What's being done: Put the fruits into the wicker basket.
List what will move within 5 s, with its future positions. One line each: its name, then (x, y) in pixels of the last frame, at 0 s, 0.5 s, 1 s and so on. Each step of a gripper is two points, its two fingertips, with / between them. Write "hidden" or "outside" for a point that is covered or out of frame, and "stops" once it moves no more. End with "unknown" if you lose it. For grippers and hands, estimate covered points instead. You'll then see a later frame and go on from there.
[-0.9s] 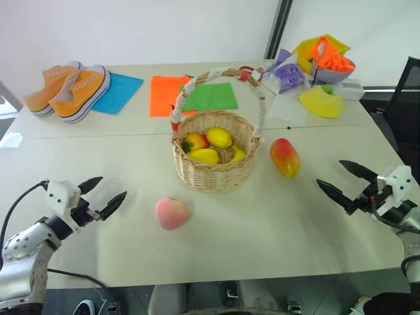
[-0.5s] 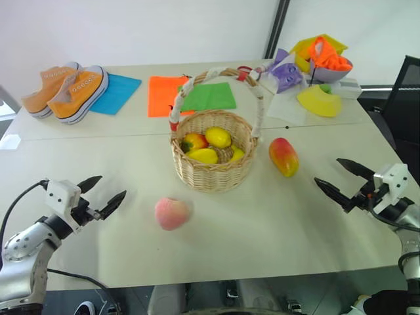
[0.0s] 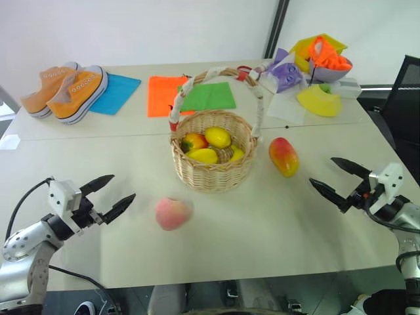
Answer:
pink peach: (173, 213) (173, 213) (173, 213) (170, 211) (188, 133) (217, 145) (227, 148) stops
red and yellow mango: (284, 157) (284, 157) (284, 157) (284, 157) (284, 157) (284, 157) (282, 156) (287, 157) (304, 160) (319, 157) (257, 144)
left gripper: (115, 175)/(136, 194) (159, 182)/(172, 211) (172, 192)/(184, 221) (175, 195)/(185, 219) (182, 115)/(207, 139) (203, 118)/(225, 141) (192, 142)/(207, 171) (167, 160)/(181, 192) (160, 160)/(176, 190) (154, 159)/(171, 187) (149, 154)/(169, 179)
right gripper: (330, 158)/(309, 178) (287, 169)/(279, 205) (279, 173)/(273, 209) (276, 173)/(270, 210) (283, 146)/(268, 179) (288, 141)/(271, 171) (294, 138)/(273, 161) (300, 142)/(278, 159) (310, 148)/(289, 166) (322, 146)/(299, 169) (264, 129)/(245, 154)

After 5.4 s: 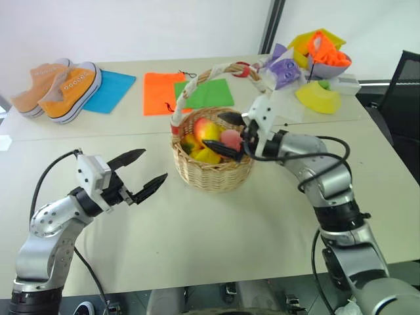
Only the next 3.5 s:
pink peach: (230, 144) (226, 144) (228, 144) (251, 141) (310, 150) (339, 156) stops
red and yellow mango: (207, 134) (202, 133) (204, 133) (226, 131) (287, 134) (317, 136) stops
wicker basket with handle: (217, 138) (213, 138) (215, 138) (241, 136) (305, 142) (336, 146) stops
left gripper: (146, 150)/(168, 173) (132, 158)/(155, 178) (130, 158)/(154, 179) (139, 156)/(162, 178) (174, 153)/(191, 177) (189, 153)/(202, 178) (170, 153)/(186, 176) (148, 156)/(169, 175)
right gripper: (217, 116)/(201, 141) (266, 123)/(249, 146) (266, 106)/(246, 121) (286, 103)/(270, 108) (354, 120)/(344, 121) (385, 128)/(378, 127) (322, 130)/(303, 144) (274, 134)/(251, 159)

